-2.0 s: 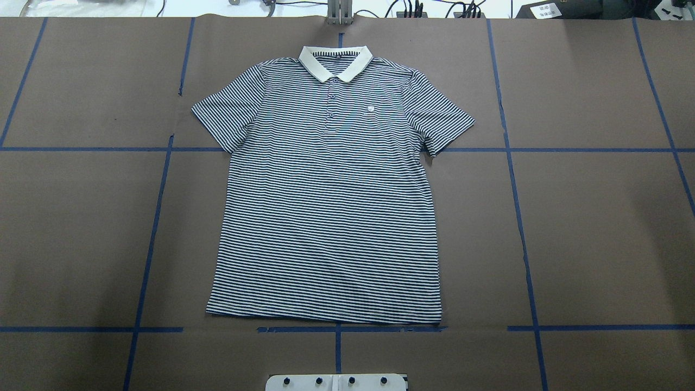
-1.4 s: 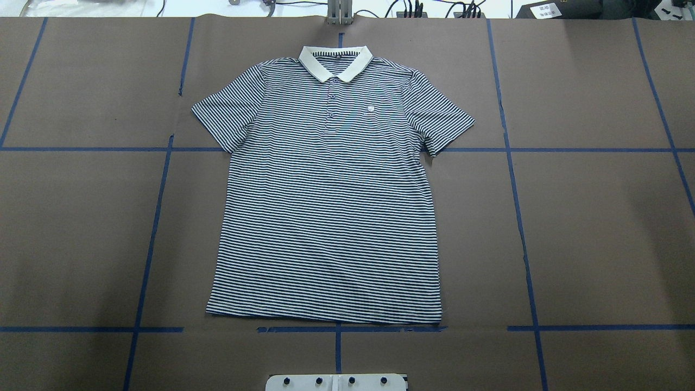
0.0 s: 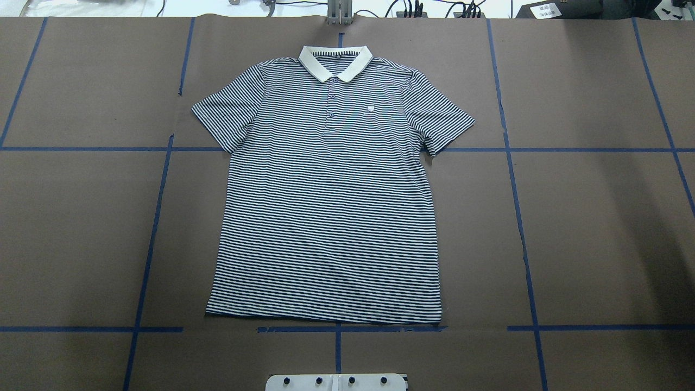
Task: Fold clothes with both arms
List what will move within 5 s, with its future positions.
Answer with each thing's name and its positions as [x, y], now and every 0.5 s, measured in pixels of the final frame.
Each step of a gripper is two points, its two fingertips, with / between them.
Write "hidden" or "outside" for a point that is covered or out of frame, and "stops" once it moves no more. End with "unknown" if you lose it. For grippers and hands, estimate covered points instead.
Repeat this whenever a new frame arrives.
robot's left gripper: outside outside outside/[4, 66] stops
robot's right gripper: outside [602, 55]/[643, 60] [516, 76]/[556, 80] [476, 99]/[510, 106] [460, 109]/[485, 114] [459, 119]/[481, 124] [461, 123]/[480, 126] [464, 123]/[476, 126] [467, 123]/[471, 124] [454, 108]/[454, 108] [413, 85]/[413, 85]

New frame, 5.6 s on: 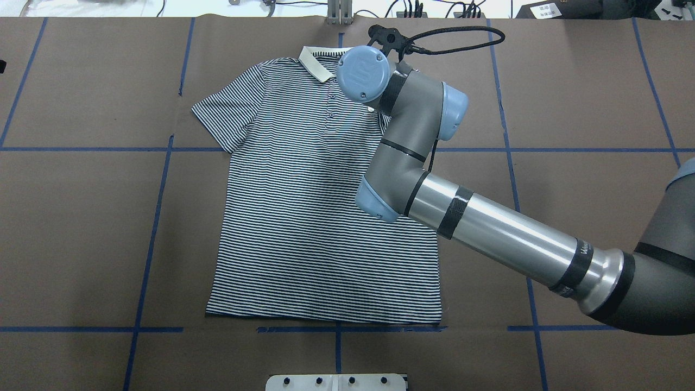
robot's left gripper: outside/[5, 67] outside/[6, 68] [31, 60]/[63, 75] [118, 67]/[142, 70] [170, 80]/[193, 82] [187, 95]/[208, 96] [191, 103]/[211, 104] [195, 107]/[211, 108] [207, 105]/[208, 105] [232, 90]/[233, 90] [285, 101]/[285, 101]
robot's right gripper: [378, 93]/[378, 93] [363, 87]/[382, 94] [402, 63]/[442, 69] [534, 64]/[574, 63] [599, 77]/[635, 77] stops

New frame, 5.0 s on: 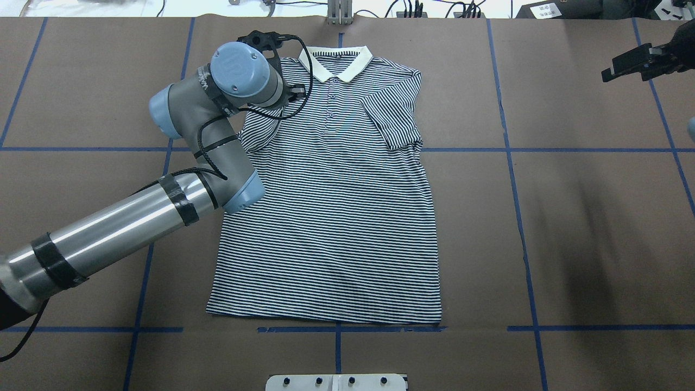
robot's left gripper: [286, 101]/[286, 101] [282, 103]/[305, 103] [260, 116]/[299, 118] [237, 179]/[276, 183] [211, 249]/[252, 250] [203, 282]/[229, 281] [200, 290]/[226, 290] [205, 298]/[226, 298] [207, 301]/[227, 302] [214, 303]/[223, 304] [222, 303]/[223, 303]
robot's right gripper: [603, 78]/[640, 78] [599, 75]/[636, 76] [552, 112]/[591, 120] [497, 210]/[535, 224] [464, 263]/[495, 278] [455, 268]/[487, 283] [454, 269]/[486, 284] [454, 269]/[487, 283] [455, 269]/[487, 283] [454, 270]/[487, 284] [440, 286]/[465, 299]

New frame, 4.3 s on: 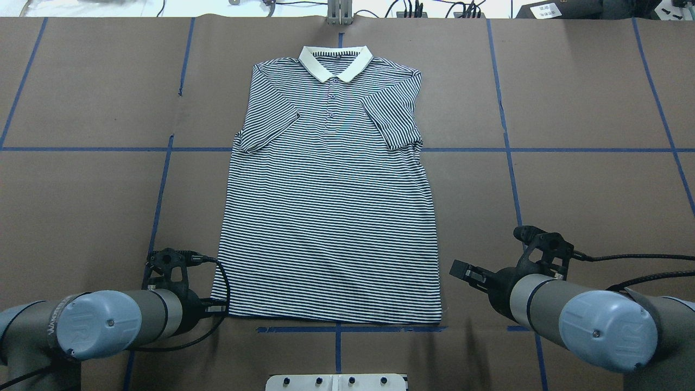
striped polo shirt: [329, 194] [330, 194] [331, 194] [332, 195] [334, 199] [337, 204] [340, 211] [345, 218] [343, 178] [343, 168] [343, 168]
robot's left gripper: [210, 303]/[226, 303] [220, 303]/[221, 303] [228, 304]/[229, 304] [233, 304]/[234, 304] [233, 304]/[234, 304] [234, 304]/[235, 304] [221, 322]/[222, 322] [218, 282]/[219, 282] [222, 163]/[223, 163] [233, 126]/[234, 126] [240, 117]/[241, 117]
robot's right gripper: [455, 269]/[487, 284] [448, 278]/[478, 293] [423, 299]/[448, 312] [425, 305]/[447, 315] [428, 305]/[442, 312] [433, 302]/[433, 302] [472, 293]/[473, 293] [496, 271]/[496, 271] [471, 165]/[472, 165] [442, 121]/[442, 121] [428, 110]/[429, 110]

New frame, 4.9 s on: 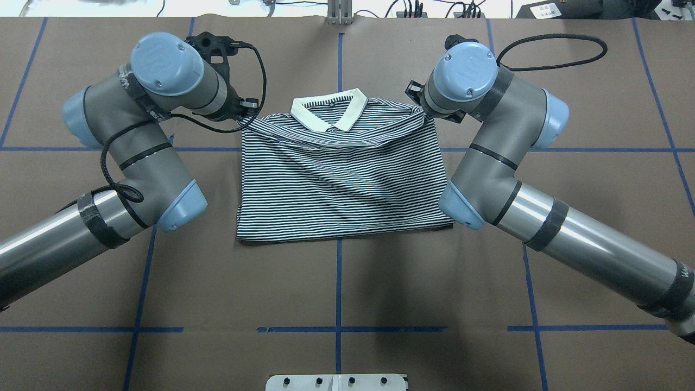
striped polo shirt: [343, 168] [343, 168] [343, 168] [343, 168] [343, 168] [343, 168] [343, 168] [337, 166] [318, 155] [294, 140] [275, 128]
robot's left gripper: [239, 117]/[240, 117] [238, 124]/[238, 124] [231, 128]/[247, 129] [211, 151]/[249, 158] [229, 212]/[254, 212] [236, 224]/[253, 224] [245, 230]/[250, 230] [235, 216]/[235, 216] [197, 135]/[198, 135] [189, 69]/[190, 69] [157, 47]/[178, 54]
robot's right gripper: [428, 110]/[428, 110] [433, 114]/[434, 114] [431, 108]/[445, 113] [442, 104]/[481, 110] [448, 109]/[486, 114] [448, 109]/[487, 114] [449, 109]/[488, 114] [450, 109]/[488, 115] [450, 110]/[488, 115] [451, 108]/[489, 114] [434, 101]/[471, 111]

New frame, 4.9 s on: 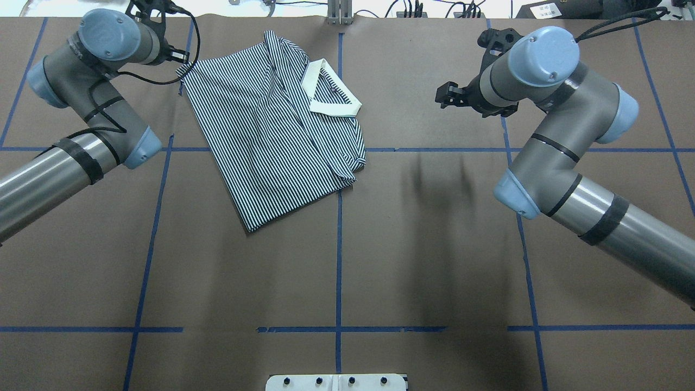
striped polo shirt: [275, 128] [275, 128] [275, 128] [275, 128] [275, 128] [275, 128] [283, 132] [305, 142] [327, 152] [342, 159] [342, 159]
robot's left gripper: [164, 52]/[179, 57] [140, 41]/[177, 55] [140, 41]/[177, 55] [141, 41]/[177, 55] [141, 42]/[177, 55] [140, 41]/[177, 55] [141, 42]/[177, 56] [145, 41]/[181, 55] [151, 42]/[188, 56] [156, 46]/[192, 60] [158, 47]/[194, 61]
robot's right gripper: [442, 105]/[480, 113] [379, 82]/[409, 100] [351, 87]/[372, 104] [347, 99]/[368, 115] [346, 102]/[362, 115] [350, 105]/[356, 111] [349, 102]/[351, 103] [384, 128]/[386, 130] [416, 163]/[418, 165] [420, 169]/[436, 178] [388, 178]/[429, 191]

